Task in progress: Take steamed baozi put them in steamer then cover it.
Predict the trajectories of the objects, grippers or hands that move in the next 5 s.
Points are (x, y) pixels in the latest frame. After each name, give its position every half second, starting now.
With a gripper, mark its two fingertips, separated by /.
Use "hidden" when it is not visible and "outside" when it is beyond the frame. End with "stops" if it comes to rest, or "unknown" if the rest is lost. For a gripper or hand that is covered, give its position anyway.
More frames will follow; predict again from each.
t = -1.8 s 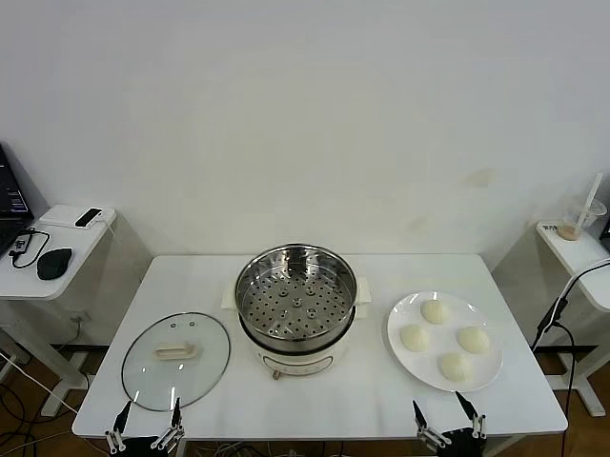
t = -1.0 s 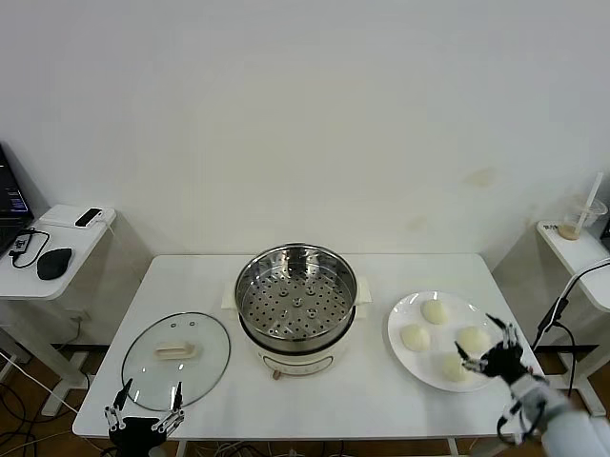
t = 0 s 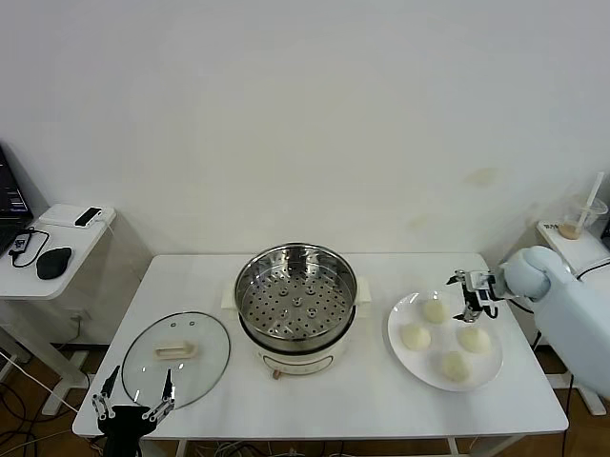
white baozi: (436, 311) (435, 311) (435, 310) (435, 309) (431, 276) (378, 230) (326, 251) (297, 272) stops
robot's left gripper: (118, 367)/(168, 370) (110, 365)/(160, 368) (109, 364)/(159, 367) (108, 364)/(159, 366) (111, 362)/(161, 365) (103, 357)/(153, 360) (92, 354)/(143, 355) (88, 355)/(140, 356) (88, 354)/(141, 355) (90, 348)/(142, 349) (104, 333)/(155, 337)
robot's right gripper: (446, 288)/(451, 319) (436, 295)/(442, 324) (431, 296)/(437, 323) (436, 299)/(441, 320) (424, 254)/(429, 275) (352, 213)/(361, 236) (296, 256)/(315, 273) (284, 270)/(305, 281) (280, 265)/(307, 276) (288, 241)/(316, 263) (381, 242)/(399, 275)

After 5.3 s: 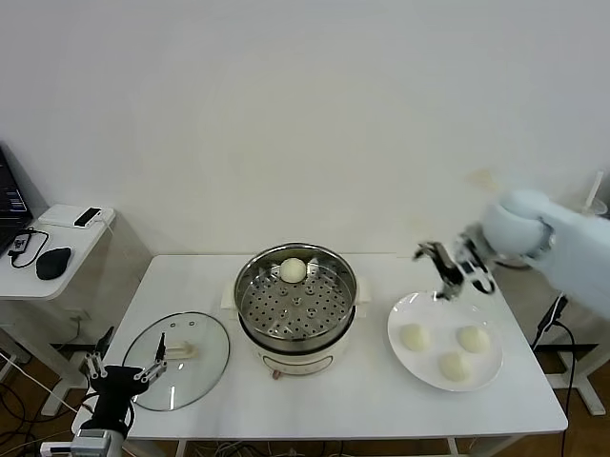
white baozi: (415, 337) (415, 337) (415, 337) (414, 337) (414, 335) (420, 315) (413, 289) (345, 251) (277, 278) (267, 294) (265, 300)
robot's left gripper: (113, 328)/(162, 334) (107, 334)/(156, 339) (102, 338)/(152, 342) (100, 340)/(150, 344) (101, 341)/(150, 345) (99, 339)/(149, 343) (101, 334)/(151, 339) (95, 331)/(145, 335) (89, 330)/(141, 332) (91, 329)/(143, 332) (96, 326)/(146, 330)
robot's right gripper: (430, 278)/(443, 314) (443, 310)/(451, 346) (426, 316)/(431, 350) (415, 320)/(419, 352) (416, 324)/(418, 349) (425, 317)/(428, 341) (412, 259)/(415, 285) (328, 244)/(329, 270) (275, 270)/(275, 296) (266, 283)/(266, 312) (288, 264)/(292, 298)

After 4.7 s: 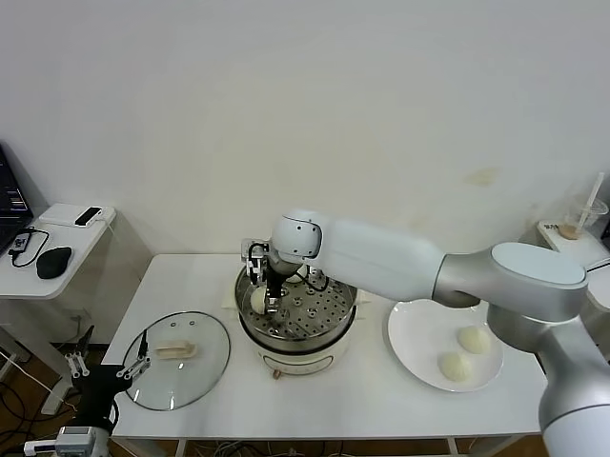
white baozi: (456, 367) (456, 367) (456, 367) (456, 367) (456, 367) (456, 367) (457, 365) (455, 323) (388, 298) (321, 273) (310, 295)
robot's left gripper: (93, 328)/(144, 331) (98, 323)/(149, 327) (112, 326)/(161, 332) (117, 335)/(165, 340) (114, 339)/(162, 344) (110, 337)/(159, 342) (109, 336)/(157, 340) (106, 333)/(155, 338) (100, 333)/(150, 337) (87, 333)/(139, 336) (79, 332)/(133, 334)
robot's right gripper: (268, 279)/(268, 313) (318, 254)/(324, 289) (422, 287)/(431, 324) (465, 335)/(476, 373) (462, 348)/(472, 385) (455, 353)/(463, 385) (457, 353)/(463, 379) (450, 302)/(455, 328) (382, 235)/(389, 263) (312, 269)/(327, 294) (283, 305)/(304, 324)

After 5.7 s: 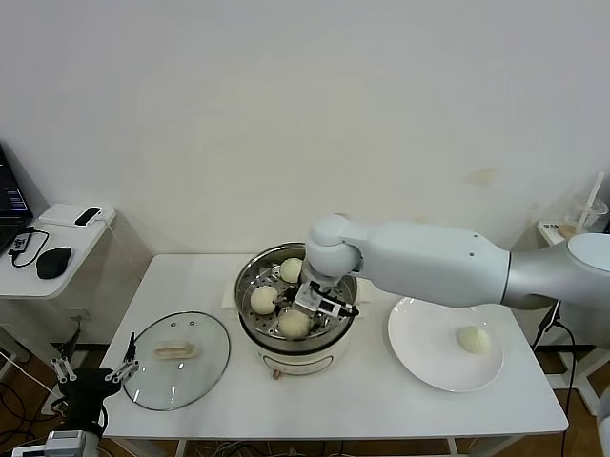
white baozi: (474, 339) (474, 339) (474, 339) (474, 339) (474, 338) (474, 336) (474, 337) (474, 338) (474, 338) (474, 326) (455, 272)
robot's left gripper: (79, 332)/(132, 334) (79, 327)/(132, 330) (89, 322)/(141, 326) (106, 322)/(155, 328) (110, 326)/(157, 332) (111, 329)/(158, 336) (111, 330)/(157, 336) (113, 329)/(159, 335) (112, 330)/(159, 335) (111, 328)/(158, 334) (116, 325)/(162, 332)
robot's right gripper: (278, 316)/(311, 333) (289, 279)/(321, 303) (364, 255)/(382, 288) (448, 297)/(459, 332) (481, 325)/(489, 359) (476, 325)/(481, 358) (474, 318)/(478, 350) (476, 321)/(480, 352) (476, 329)/(479, 353) (482, 323)/(485, 345) (462, 263)/(465, 287)

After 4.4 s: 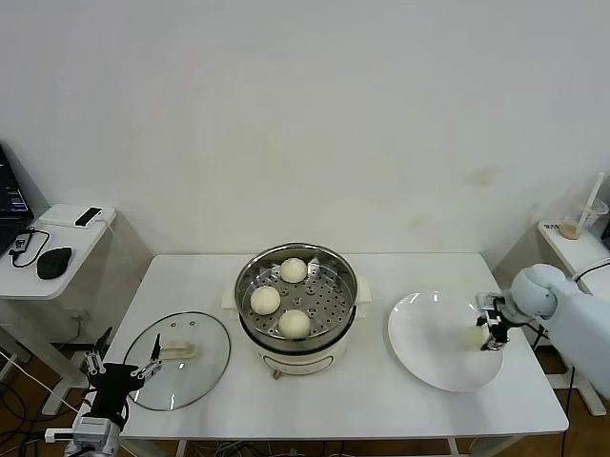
white baozi: (478, 337) (458, 283) (396, 240) (330, 254) (327, 269) (324, 285) (321, 298) stops
robot's left gripper: (111, 329)/(158, 335) (115, 325)/(162, 332) (115, 325)/(162, 331) (114, 322)/(161, 328) (113, 321)/(160, 327) (113, 321)/(160, 327) (112, 321)/(159, 326) (117, 331)/(163, 335) (109, 335)/(151, 348) (133, 336)/(151, 358) (166, 334)/(174, 357)
robot's right gripper: (480, 327)/(483, 349) (472, 279)/(475, 302) (389, 223)/(392, 249) (327, 250)/(329, 276) (324, 282)/(326, 306) (326, 275)/(328, 308) (334, 261)/(331, 297) (346, 238)/(322, 269) (452, 271)/(413, 281) (513, 332)/(470, 332) (547, 355)/(500, 351)

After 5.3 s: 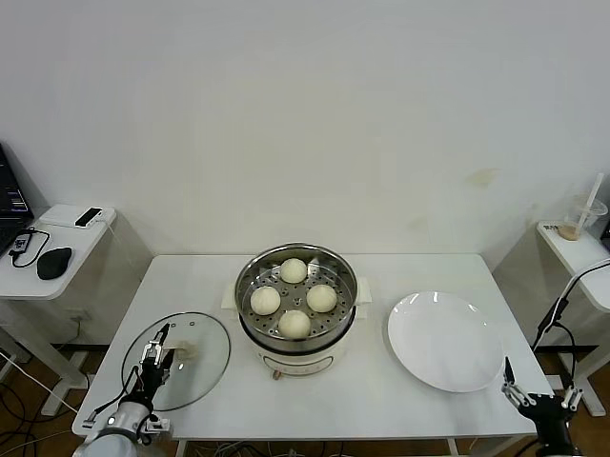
glass lid with cream handle: (176, 361) (176, 359) (171, 354) (165, 349) (145, 324) (157, 299) (214, 283) (257, 277) (287, 283) (296, 290) (296, 291)
robot's left gripper: (167, 325)/(174, 348) (167, 317)/(173, 339) (169, 321)/(172, 331) (165, 321)/(166, 323) (129, 297)/(130, 299) (140, 258)/(142, 260) (208, 248)/(209, 250) (248, 240)/(248, 242) (285, 245)/(286, 247) (292, 251)/(292, 254) (294, 254)/(295, 257)
robot's right gripper: (556, 361)/(508, 357) (557, 366)/(509, 362) (550, 368)/(503, 364) (543, 366)/(496, 363) (530, 363)/(485, 362) (509, 366)/(466, 367) (484, 370)/(443, 374) (467, 373)/(428, 380) (456, 380)/(418, 388) (451, 382)/(414, 391) (448, 384)/(411, 393)

